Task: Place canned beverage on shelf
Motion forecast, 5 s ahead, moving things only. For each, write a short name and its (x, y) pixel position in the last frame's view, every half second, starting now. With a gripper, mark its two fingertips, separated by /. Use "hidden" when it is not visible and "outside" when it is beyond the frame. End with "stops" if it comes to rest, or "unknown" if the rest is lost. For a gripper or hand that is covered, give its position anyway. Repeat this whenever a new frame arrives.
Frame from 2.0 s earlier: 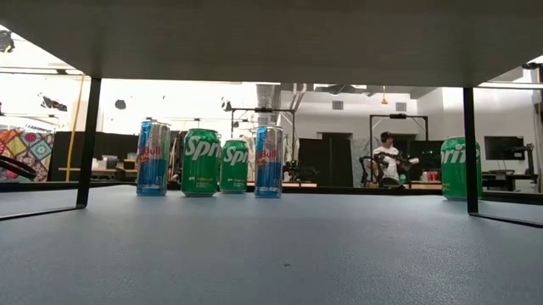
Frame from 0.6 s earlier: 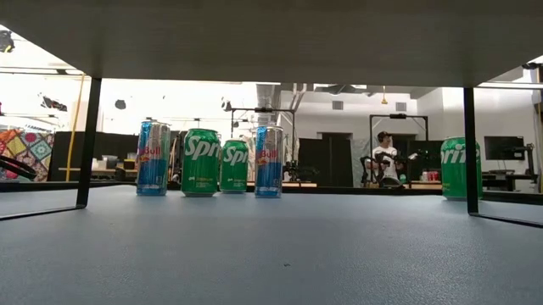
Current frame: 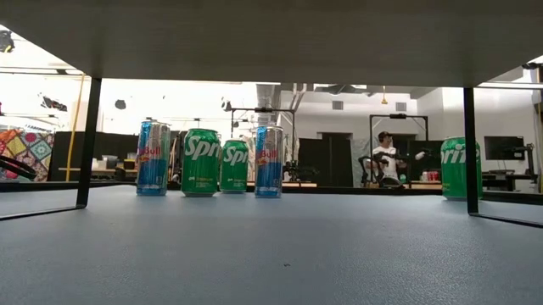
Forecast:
blue and silver Red Bull can: (269, 162) (269, 162) (269, 162) (269, 162) (269, 162) (269, 162) (269, 162) (269, 162) (269, 162) (271, 153) (294, 64)
black robot gripper: outside outside outside outside outside outside (283, 76)/(283, 94) (267, 107)/(270, 120) (257, 145)/(260, 150) (257, 141)/(260, 146) outside

